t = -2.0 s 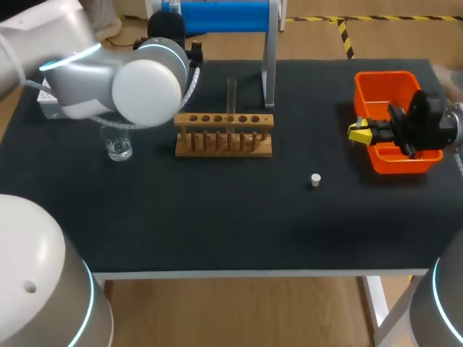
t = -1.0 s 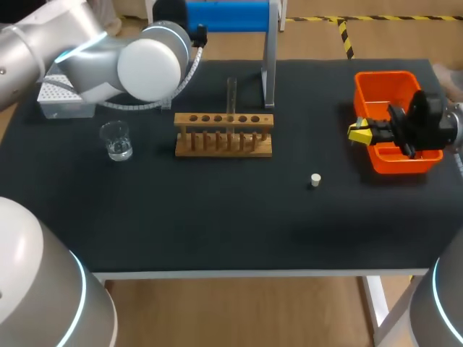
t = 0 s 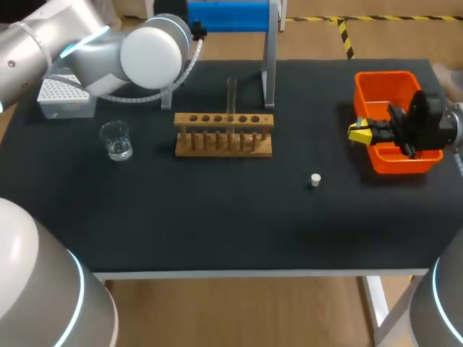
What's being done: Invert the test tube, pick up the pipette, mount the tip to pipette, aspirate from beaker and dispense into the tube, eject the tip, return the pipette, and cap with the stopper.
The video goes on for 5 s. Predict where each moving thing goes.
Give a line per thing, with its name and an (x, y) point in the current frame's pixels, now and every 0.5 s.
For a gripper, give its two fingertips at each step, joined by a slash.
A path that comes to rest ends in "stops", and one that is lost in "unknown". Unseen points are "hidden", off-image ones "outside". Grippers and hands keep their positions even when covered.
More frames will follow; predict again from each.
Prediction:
white and blue pipette: hidden (178, 38) (178, 38) (178, 38) (178, 38) (178, 38) hidden hidden (167, 23) (162, 28) (160, 30)
robot's left gripper: (168, 23)/(192, 23) (167, 22)/(191, 22) (166, 20)/(190, 21) (166, 21)/(189, 21) (166, 21)/(188, 21) (171, 23)/(181, 23) (170, 19)/(179, 18) outside outside (161, 8)/(170, 10) (159, 17)/(168, 20)

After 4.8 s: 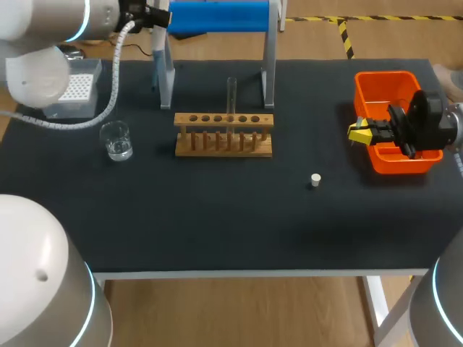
white and blue pipette: (159, 30) (160, 30) (162, 30) (171, 34) (189, 39) (209, 41) (225, 44) (236, 45) (240, 47) stops
robot's left gripper: (160, 12)/(169, 15) (156, 16)/(165, 19) (165, 10)/(172, 14) (176, 14)/(181, 19) (194, 16)/(198, 22) (215, 24)/(220, 31) (231, 25)/(236, 32) (244, 26)/(249, 32) (247, 30)/(252, 37) stops

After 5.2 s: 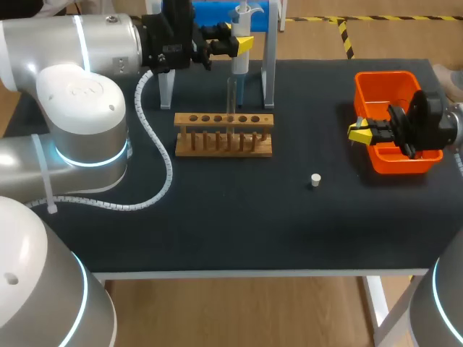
translucent blue pipette tip: (356, 131) (344, 129) (295, 116) (272, 119) (258, 120) (246, 121) (240, 121) (239, 117) stops
robot's right gripper: (347, 134)/(346, 132) (335, 133)/(334, 131) (288, 120)/(287, 118) (263, 120)/(263, 118) (250, 124)/(249, 122) (238, 124)/(237, 122) (232, 124)/(232, 122) (230, 118)/(230, 116) (230, 119)/(230, 117) (230, 122)/(230, 120) (229, 118)/(228, 117)

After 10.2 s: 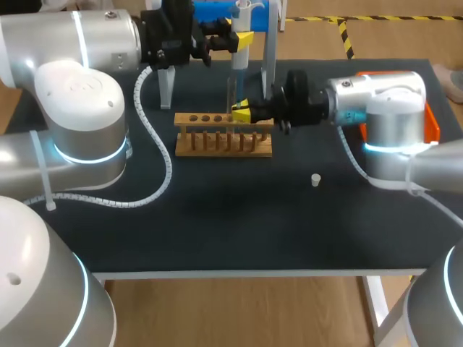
white and blue pipette: (241, 46) (240, 48) (240, 50) (240, 50) (213, 50) (167, 51) (121, 52) (96, 55) stops
translucent blue pipette tip: (239, 113) (239, 114) (239, 117) (239, 117) (214, 117) (173, 118) (133, 118) (112, 120) stops
robot's left gripper: (247, 28)/(252, 35) (247, 27)/(252, 34) (247, 31)/(252, 38) (247, 31)/(252, 38) (235, 27)/(241, 34) (178, 33)/(184, 39) (122, 34)/(127, 40) (96, 40)/(100, 46) stops
robot's right gripper: (229, 113)/(229, 112) (230, 112)/(229, 110) (237, 134)/(232, 113) (242, 142)/(236, 114) stops

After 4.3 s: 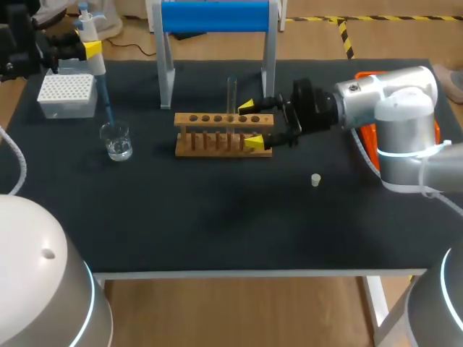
white and blue pipette: (94, 54) (94, 54) (94, 54) (94, 54) (94, 54) (94, 54) (94, 54) (95, 57) (97, 63) (99, 70) (100, 78)
translucent blue pipette tip: (111, 119) (111, 119) (111, 119) (111, 119) (111, 119) (111, 119) (111, 119) (111, 120) (113, 124) (113, 129) (114, 134)
robot's left gripper: (96, 37)/(100, 43) (96, 37)/(100, 43) (96, 37)/(100, 43) (96, 37)/(100, 43) (96, 37)/(100, 43) (96, 37)/(100, 43) (96, 37)/(100, 43) (99, 40)/(102, 46) (99, 48)/(103, 54) (97, 59)/(102, 65) (101, 65)/(106, 71)
robot's right gripper: (242, 142)/(236, 114) (242, 142)/(236, 114) (227, 146)/(222, 117) (196, 162)/(198, 131) (177, 169)/(186, 139) (166, 169)/(178, 139) stops

